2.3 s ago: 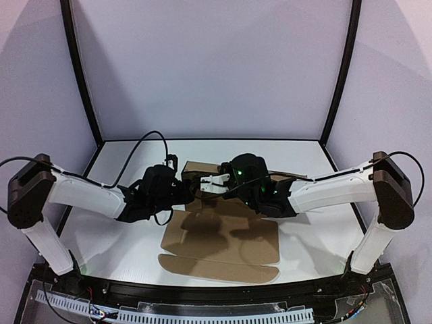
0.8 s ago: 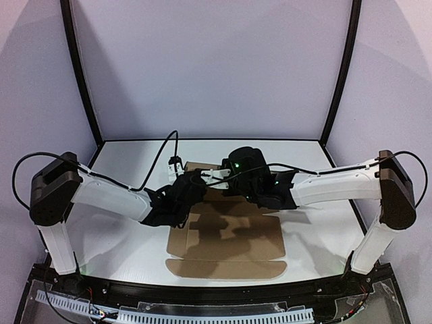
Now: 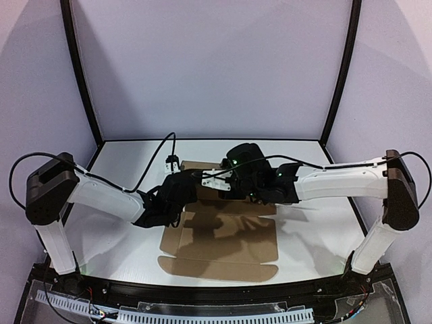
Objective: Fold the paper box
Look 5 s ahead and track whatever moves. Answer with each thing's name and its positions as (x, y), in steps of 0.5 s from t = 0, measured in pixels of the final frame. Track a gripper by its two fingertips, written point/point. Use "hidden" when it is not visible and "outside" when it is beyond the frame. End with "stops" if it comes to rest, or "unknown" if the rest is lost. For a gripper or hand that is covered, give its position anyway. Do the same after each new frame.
brown cardboard box: (225, 218) (222, 213) (220, 209) (217, 214) (215, 218) (217, 220) (218, 215) (216, 196) (218, 174) (221, 165) (223, 165)
left gripper: (195, 180)/(191, 182) (186, 177)/(182, 179) (183, 171)/(179, 172) (183, 173)/(179, 174) (182, 175)/(178, 176) (184, 177)/(180, 178) (181, 177)/(177, 178) (170, 171)/(166, 173) (164, 162)/(161, 164) (165, 156)/(162, 159) (168, 155)/(166, 157)
right gripper: (219, 192)/(221, 196) (243, 158)/(247, 163) (284, 146)/(286, 148) (269, 164)/(271, 166) (260, 177)/(261, 179) (254, 180)/(256, 182) (260, 172)/(262, 174) (287, 155)/(288, 158) (285, 154)/(285, 157) (274, 150)/(275, 152) (269, 147)/(270, 150)

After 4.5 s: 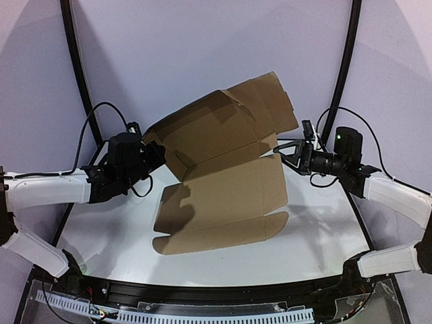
brown cardboard box: (221, 165) (223, 165) (224, 167) (225, 170) (222, 176) (218, 184) (212, 188) (206, 192) (204, 191) stops
left gripper: (165, 156)/(162, 159) (169, 155)/(166, 157) (174, 158)/(171, 161) (174, 158)/(171, 161) (173, 158)/(170, 161) (171, 158)/(168, 161) (169, 159)/(167, 162) (168, 161)/(165, 163) (166, 162)/(163, 164) (165, 163)/(162, 166) (163, 164)/(161, 167)
right gripper: (273, 149)/(274, 151) (269, 147)/(269, 150) (259, 150)/(261, 156) (270, 150)/(271, 154) (282, 144)/(283, 148) (293, 135)/(294, 141) (283, 136)/(283, 144) (265, 140)/(264, 151) (254, 142)/(252, 155) (244, 145)/(240, 158) (234, 148)/(229, 161)

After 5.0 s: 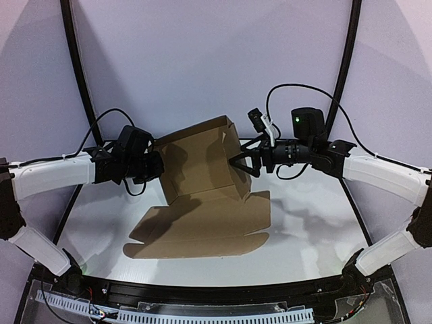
brown cardboard box: (202, 192) (209, 187) (213, 183) (210, 186) (217, 183) (221, 183) (224, 183) (222, 189) (219, 188) (223, 186) (217, 187)
left gripper: (163, 164)/(161, 167) (163, 163)/(161, 166) (163, 163)/(160, 166) (163, 164)/(161, 167) (169, 167)/(166, 170) (171, 167)/(168, 170) (172, 167)/(169, 170) (172, 167)/(169, 170) (171, 166)/(168, 169) (171, 166)/(169, 169) (167, 168)/(164, 170)
right gripper: (234, 148)/(229, 161) (232, 153)/(228, 158) (239, 149)/(236, 153) (230, 152)/(226, 156) (233, 147)/(229, 151) (241, 142)/(238, 145) (244, 141)/(241, 144) (246, 143)/(243, 147) (246, 145)/(243, 148) (250, 141)/(247, 144) (244, 144)/(241, 147)

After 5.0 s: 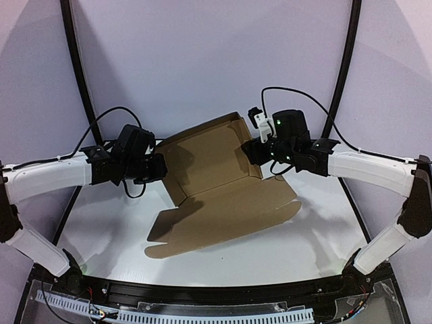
brown cardboard box: (217, 187) (213, 197) (208, 208) (210, 207) (209, 203) (206, 204) (208, 206) (209, 210) (212, 209) stops
left gripper: (167, 167)/(164, 170) (166, 172)/(164, 174) (166, 176)/(163, 178) (167, 175)/(164, 177) (166, 172)/(163, 174) (166, 172)/(163, 174) (166, 175)/(163, 177) (167, 180)/(164, 182) (171, 182)/(167, 183) (175, 184)/(171, 185) (180, 183)/(176, 184)
right gripper: (244, 143)/(241, 146) (244, 142)/(242, 146) (244, 142)/(243, 145) (275, 137)/(276, 140) (262, 163)/(263, 166) (251, 167)/(251, 170) (243, 171)/(244, 174) (243, 179)/(244, 182) (239, 180)/(240, 183) (240, 182)/(241, 185) (242, 185)/(242, 187)

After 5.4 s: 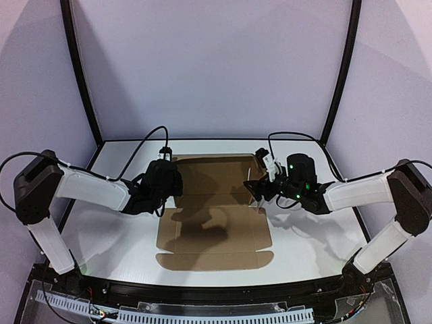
brown cardboard box: (215, 211) (213, 213) (212, 213) (217, 209) (220, 207) (225, 207) (228, 207) (230, 210) (225, 213) stops
left gripper: (182, 182)/(178, 184) (183, 182)/(179, 183) (185, 181)/(181, 182) (184, 182)/(179, 184) (183, 184)/(179, 185) (184, 185)/(180, 186) (186, 186)/(182, 188) (198, 189)/(192, 196) (191, 151)/(184, 154) (217, 136)/(216, 147) (220, 161)/(218, 171)
right gripper: (243, 182)/(244, 184) (243, 185)/(244, 187) (242, 194)/(243, 196) (245, 185)/(246, 187) (246, 180)/(247, 182) (244, 173)/(244, 176) (247, 167)/(247, 170) (248, 169)/(248, 171) (249, 178)/(249, 181) stops

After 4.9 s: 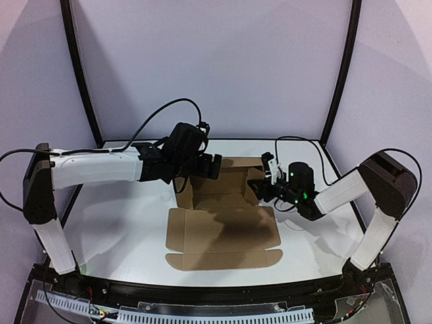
brown cardboard box: (223, 213) (225, 210) (229, 206) (230, 205) (230, 205) (230, 205) (227, 208) (222, 211) (216, 214) (218, 216) (220, 215)
left gripper: (220, 161)/(217, 171) (221, 161)/(219, 171) (221, 161)/(218, 171) (221, 162)/(217, 172) (221, 163)/(217, 173) (221, 163)/(217, 173) (221, 164)/(216, 174) (219, 165)/(213, 175) (219, 167)/(212, 177) (221, 169)/(213, 179) (222, 171)/(214, 180)
right gripper: (247, 180)/(247, 183) (251, 177)/(251, 180) (247, 179)/(247, 181) (256, 174)/(257, 178) (282, 162)/(284, 166) (281, 154)/(281, 156) (265, 162)/(265, 166) (262, 174)/(262, 177) (259, 186)/(259, 188) (254, 191)/(254, 193) (250, 185)/(250, 188)

